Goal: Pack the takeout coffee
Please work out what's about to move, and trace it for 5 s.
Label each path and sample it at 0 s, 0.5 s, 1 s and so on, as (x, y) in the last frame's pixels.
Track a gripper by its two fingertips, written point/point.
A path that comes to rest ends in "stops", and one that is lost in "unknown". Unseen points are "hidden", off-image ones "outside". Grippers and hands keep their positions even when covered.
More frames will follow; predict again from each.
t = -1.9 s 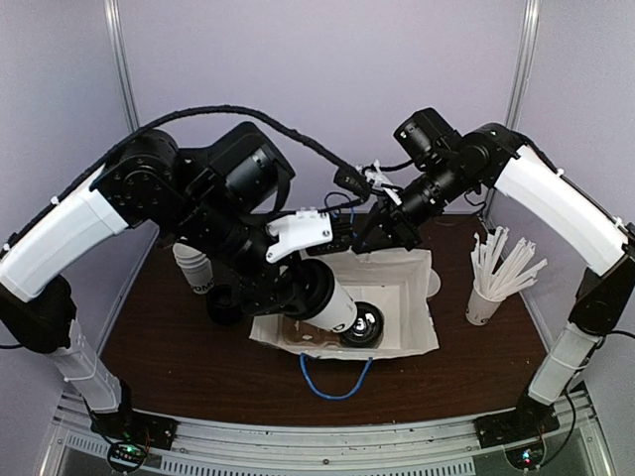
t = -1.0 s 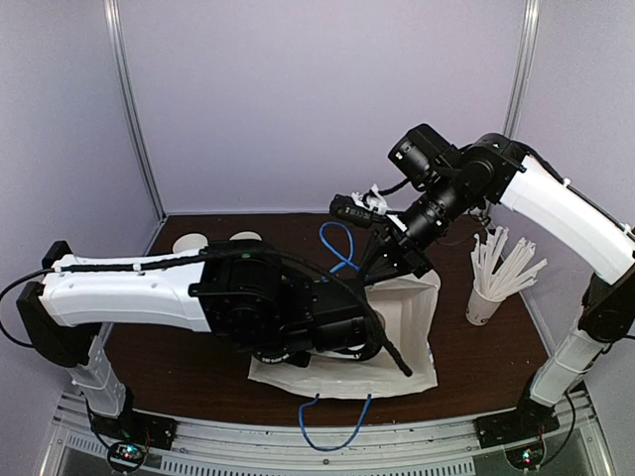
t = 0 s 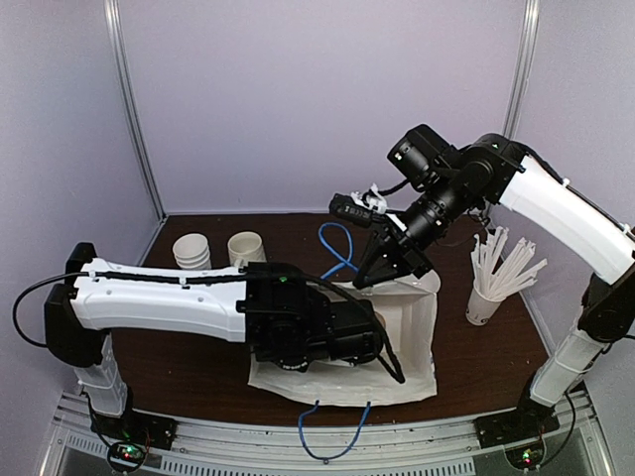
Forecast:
blue checkered paper bag: (345, 339) (344, 334) (344, 335) (340, 328) (339, 303) (335, 285) (334, 282) (335, 281) (335, 281) (325, 282) (321, 284)
white coffee cup with black lid: hidden hidden hidden (353, 332) (350, 319) (346, 302) hidden hidden hidden hidden hidden
robot's left gripper: (307, 307)/(293, 344) (310, 308)/(297, 344) (308, 312)/(295, 347) (304, 303)/(294, 337) (295, 284)/(294, 318) (294, 285)/(298, 316) (291, 286)/(297, 313) (293, 284)/(300, 309) (292, 284)/(300, 309) (285, 279)/(295, 312) (281, 266)/(292, 301)
robot's right gripper: (356, 285)/(356, 285) (351, 286)/(351, 285) (348, 284)/(348, 284) (349, 288)/(346, 279) (367, 257)/(363, 236) (388, 247)/(384, 228) (389, 255)/(384, 238) stops

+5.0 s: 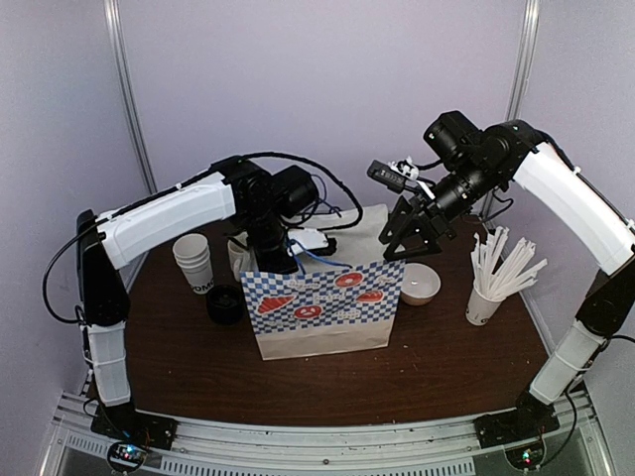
blue checkered paper bag: (321, 284) (321, 283) (320, 283) (320, 283) (320, 283) (320, 283) (332, 296) (339, 304) (342, 313) stops
white coffee cup with black lid: hidden hidden hidden hidden hidden hidden (287, 317) (287, 328) (291, 336) stops
robot's left gripper: (281, 266)/(292, 301) (276, 236)/(288, 274) (261, 180)/(278, 221) (277, 199)/(291, 221) (289, 211)/(295, 220) (295, 223)/(296, 226) (315, 253)/(315, 253) (319, 277)/(319, 277) (319, 290)/(321, 315) (324, 293)/(326, 320) (313, 275)/(317, 305)
robot's right gripper: (387, 257)/(383, 241) (387, 258)/(383, 241) (387, 258)/(383, 241) (390, 261)/(387, 244) (396, 259)/(394, 240) (398, 259)/(397, 240) (410, 252)/(412, 235) (420, 242)/(423, 225) (420, 242)/(423, 225) (422, 245)/(424, 228) (441, 246)/(436, 223)

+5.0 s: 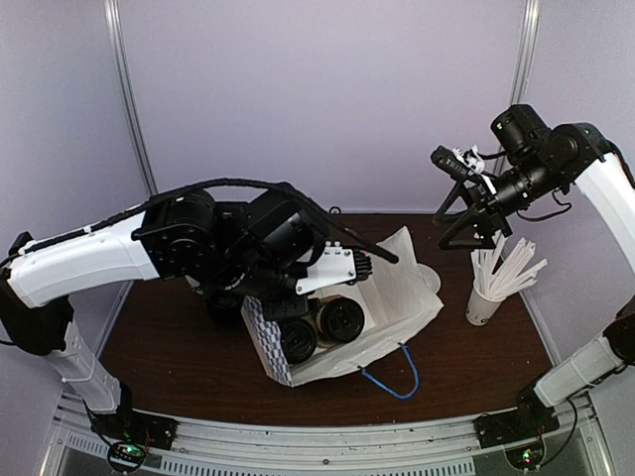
blue checkered paper bag: (342, 311) (320, 297) (307, 288) (301, 286) stops
white coffee cup with black lid: (339, 318) (326, 304) hidden hidden hidden hidden hidden hidden hidden hidden hidden
white paper-wrapped straw: (488, 275) (488, 275) (488, 275) (488, 275) (488, 275) (488, 275) (488, 274) (489, 266) (481, 211) (440, 146) (362, 175)
robot's left gripper: (311, 271)/(316, 302) (283, 248)/(293, 275) (263, 203)/(290, 247) (195, 142)/(235, 171) (194, 161)/(233, 187) (192, 164)/(230, 190) (195, 166)/(233, 192) (199, 168)/(236, 195) (190, 159)/(227, 184) (185, 164)/(222, 187) (180, 169)/(218, 192)
robot's right gripper: (441, 245)/(436, 223) (436, 242)/(436, 220) (438, 233)/(443, 215) (468, 219)/(478, 212) (491, 236)/(500, 231) (488, 243)/(494, 239) (488, 242)/(491, 241) (497, 221)/(497, 221) (516, 153)/(516, 153) (486, 98)/(486, 98) (393, 129)/(393, 129)

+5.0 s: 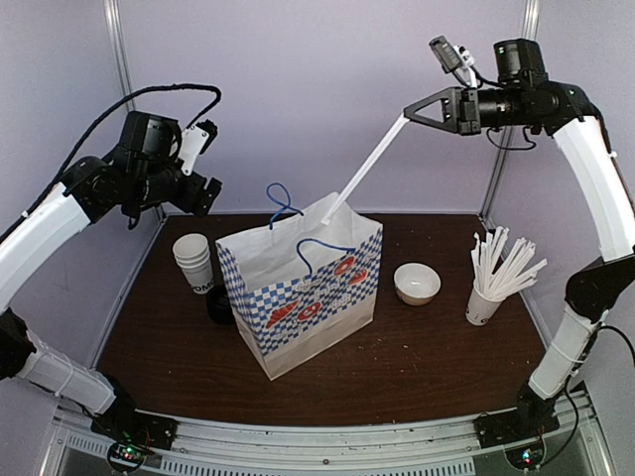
white paper-wrapped straw: (365, 170) (321, 244) hidden hidden hidden hidden hidden hidden hidden hidden hidden
white paper-wrapped straw: (485, 276) (485, 276) (485, 276) (485, 276) (485, 276) (488, 265) (494, 238) (475, 189) (430, 146) (346, 197) hidden
robot's left gripper: (181, 168)/(219, 191) (182, 178)/(219, 201) (184, 182)/(221, 205) (185, 180)/(221, 202) (185, 180)/(222, 202) (186, 180)/(223, 202) (188, 181)/(224, 203) (192, 169)/(229, 191) (193, 170)/(229, 192) (185, 166)/(222, 187) (184, 173)/(221, 195)
robot's right gripper: (406, 116)/(406, 116) (338, 194)/(338, 194) (389, 180)/(398, 176) (477, 227)/(485, 220) (488, 233)/(498, 227) (486, 236)/(489, 235) (499, 204)/(499, 204) (520, 142)/(520, 142) (472, 98)/(472, 98) (378, 133)/(378, 133) (329, 209)/(331, 206)

